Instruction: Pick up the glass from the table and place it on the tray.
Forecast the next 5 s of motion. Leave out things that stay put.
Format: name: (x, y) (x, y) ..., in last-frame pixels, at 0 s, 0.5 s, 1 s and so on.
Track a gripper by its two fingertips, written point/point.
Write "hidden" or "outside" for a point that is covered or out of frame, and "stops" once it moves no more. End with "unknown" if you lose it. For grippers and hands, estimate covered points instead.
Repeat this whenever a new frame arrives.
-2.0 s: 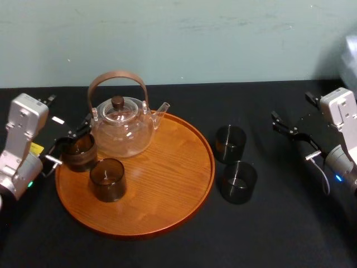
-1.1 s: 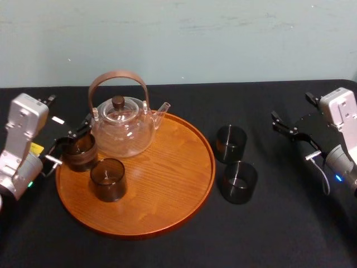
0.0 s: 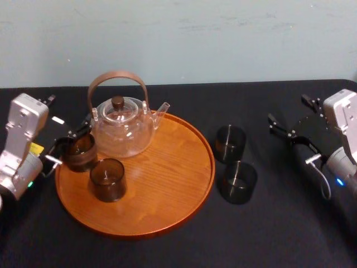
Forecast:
robot's right gripper: (272, 111)/(303, 94) (255, 130)/(287, 110) (232, 163)/(261, 140) (237, 174)/(266, 152) (243, 180)/(272, 159) (239, 185)/(266, 166) (230, 185)/(257, 165) (226, 181)/(251, 162) (223, 181)/(249, 163) (225, 180)/(249, 163) (226, 179)/(249, 163)

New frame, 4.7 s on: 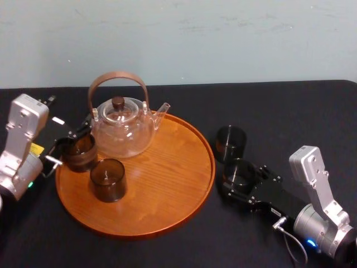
smoky glass cup: (240, 180) (242, 174) (244, 169) (227, 170) (210, 171) (194, 173) (182, 179) (177, 182) (175, 185) stops
robot's right gripper: (226, 179)/(249, 163) (226, 179)/(249, 162) (231, 171)/(255, 153) (226, 170)/(250, 150) (207, 174)/(230, 152) (179, 178)/(202, 155) (167, 182)/(189, 158) (163, 188)/(184, 164) (163, 189)/(184, 165) stops

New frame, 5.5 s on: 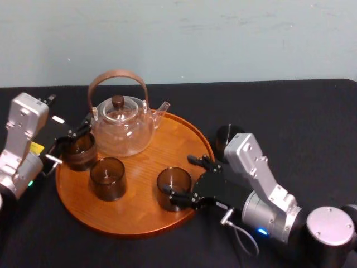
robot's right gripper: (164, 181)/(188, 155) (187, 174)/(212, 148) (243, 160)/(272, 140) (253, 147)/(281, 132) (236, 146)/(263, 129) (228, 146)/(254, 129) (223, 143)/(248, 126) (218, 143)/(243, 126) (217, 143)/(241, 126) (218, 142)/(240, 126) (217, 135)/(240, 117)

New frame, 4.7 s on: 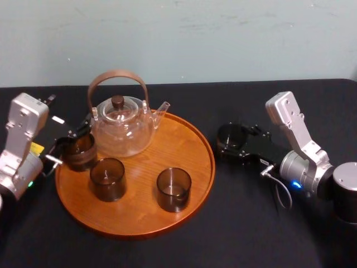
smoky glass cup: (232, 142) (226, 136) (210, 134) (198, 136) (193, 139) (190, 143) (188, 146) stops
robot's right gripper: (220, 140)/(242, 125) (214, 134)/(236, 116) (198, 132)/(220, 113) (185, 134)/(206, 114) (180, 141)/(200, 122) (176, 148)/(196, 128) (176, 149)/(197, 127) (176, 146)/(198, 123) (183, 127)/(207, 103) (222, 121)/(249, 100) (263, 121)/(292, 105)

